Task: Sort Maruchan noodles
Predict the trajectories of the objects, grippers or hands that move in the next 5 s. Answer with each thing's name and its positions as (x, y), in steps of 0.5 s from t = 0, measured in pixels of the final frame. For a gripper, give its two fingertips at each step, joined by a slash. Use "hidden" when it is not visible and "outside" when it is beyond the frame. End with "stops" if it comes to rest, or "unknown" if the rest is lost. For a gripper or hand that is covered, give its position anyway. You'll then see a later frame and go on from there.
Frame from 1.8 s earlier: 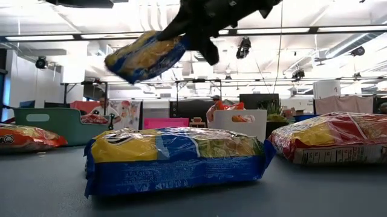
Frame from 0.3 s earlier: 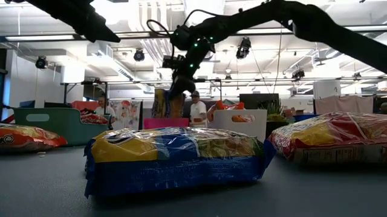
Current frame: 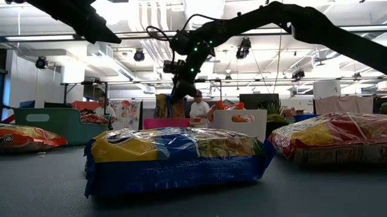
blue and yellow noodle packet: (169, 112) (169, 119) stops
robot's left gripper: (120, 41)/(120, 41) (121, 41)/(121, 41) (121, 41)/(121, 41) (121, 41)/(121, 41) (128, 42)/(128, 42) (132, 36)/(132, 36) (134, 27)/(134, 27) (140, 11)/(140, 11) (163, 22)/(163, 22) (175, 16)/(175, 16) (171, 13)/(171, 13)
robot's right gripper: (172, 102)/(172, 99) (171, 112)/(171, 110) (170, 107)/(170, 102) (172, 99)/(174, 95) (166, 68)/(167, 72) (149, 38)/(146, 46) (162, 17)/(159, 25) (180, 46)/(179, 53) (246, 58)/(237, 67) (342, 94)/(339, 95) (289, 118)/(289, 118)

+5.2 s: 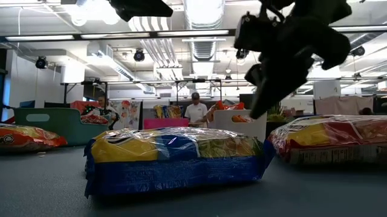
dark red and yellow noodle packet: (334, 140) (334, 140) (243, 135) (242, 135) (241, 135) (240, 134) (240, 133) (238, 132) (234, 129) (229, 125) (219, 118)
robot's left gripper: (171, 14)/(171, 14) (172, 16)/(172, 16) (169, 22)/(169, 22) (178, 82)/(178, 82) (202, 110)/(202, 110) (195, 129)/(195, 129) (189, 150)/(189, 150) (190, 152)/(190, 152) (190, 152)/(190, 152) (191, 148)/(191, 148) (184, 104)/(184, 104)
robot's right gripper: (257, 114)/(257, 114) (347, 106)/(347, 106) (236, 98)/(236, 98) (255, 113)/(255, 113) (269, 114)/(269, 114) (259, 108)/(268, 125) (240, 118)/(257, 145) (222, 117)/(236, 150) (221, 116)/(233, 147) (221, 121)/(227, 137) (216, 109)/(218, 120)

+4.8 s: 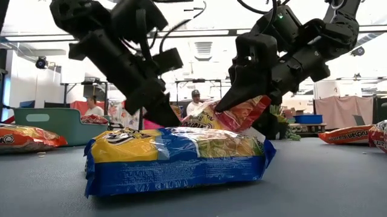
dark red and yellow noodle packet: (223, 121) (213, 113) (209, 107) (209, 109) (209, 110) (208, 110) (205, 108) (180, 87) (109, 60) (73, 89) (62, 106)
robot's left gripper: (183, 130)/(183, 130) (180, 68)/(180, 67) (183, 68)/(184, 60) (196, 94)/(201, 87) (200, 96)/(204, 92) (201, 95)/(203, 92) (197, 95)/(199, 92) (182, 69)/(184, 65) (113, 52)/(117, 54) (77, 77)/(84, 80) (64, 96)/(71, 100)
robot's right gripper: (218, 110)/(221, 123) (211, 107)/(212, 113) (210, 103)/(209, 105) (211, 105)/(210, 106) (211, 105)/(209, 106) (208, 103)/(207, 104) (208, 84)/(207, 90) (222, 24)/(218, 37) (224, 7)/(222, 16) (223, 10)/(221, 19) (223, 10)/(221, 19)

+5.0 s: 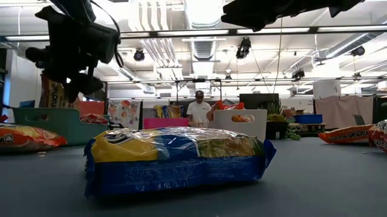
dark red and yellow noodle packet: (62, 106) (63, 111) (65, 115) (65, 117) (65, 117) (66, 117) (69, 117) (73, 117) (78, 118) stops
robot's left gripper: (64, 96)/(71, 100) (64, 97)/(76, 104) (92, 78)/(104, 83) (104, 103)/(115, 108) (91, 108)/(100, 116) (88, 112)/(96, 120) (89, 118)/(91, 120) (84, 101)/(84, 101) (86, 100)/(86, 100) (75, 96)/(75, 96) (87, 83)/(87, 83)
robot's right gripper: (223, 10)/(221, 19) (223, 11)/(221, 19) (223, 12)/(221, 20) (223, 14)/(221, 22) (224, 14)/(221, 22) (225, 19)/(223, 27) (225, 19)/(223, 27) (225, 20)/(223, 28) (226, 22)/(223, 30) (226, 23)/(224, 31) (229, 25)/(228, 40)

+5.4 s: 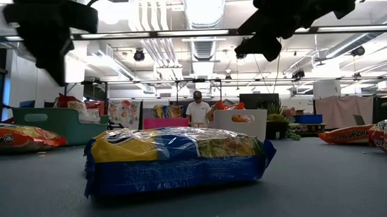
orange noodle packet: (25, 138) (25, 139) (25, 139) (29, 137) (97, 120) (124, 124) (122, 133) (124, 133) (126, 133) (128, 133) (131, 130)
robot's left gripper: (62, 86)/(61, 86) (18, 107)/outside (13, 129)/outside (5, 138)/(2, 139) (120, 95)/(120, 95) (155, 85)/(155, 85) (118, 107)/(118, 107) (97, 136)/(97, 136) (99, 141)/(99, 141) (102, 141)/(102, 141) (103, 137)/(103, 137)
robot's right gripper: (238, 33)/(235, 51) (239, 35)/(235, 51) (241, 40)/(237, 54) (242, 42)/(237, 55) (240, 39)/(236, 53) (227, 51)/(220, 59) (186, 88)/(192, 105) (174, 110)/(189, 130) (152, 110)/(166, 133) (138, 122)/(148, 137) (140, 120)/(148, 132)

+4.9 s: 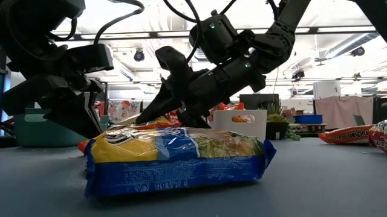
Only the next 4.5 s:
orange noodle packet: (129, 133) (137, 115) (157, 94) (218, 63) (229, 66) (226, 84) (227, 96) (231, 103) (232, 109) (232, 116)
robot's left gripper: (103, 140)/(103, 140) (105, 107)/(105, 107) (123, 49)/(123, 49) (126, 38)/(126, 38) (130, 32)/(130, 32) stops
robot's right gripper: (140, 122)/(148, 134) (140, 118)/(147, 128) (161, 80)/(166, 88) (223, 58)/(227, 61) (231, 66)/(231, 64) (230, 84)/(227, 82) (235, 92)/(231, 91) (237, 100)/(233, 99) (238, 98)/(232, 96) (230, 73)/(229, 73)

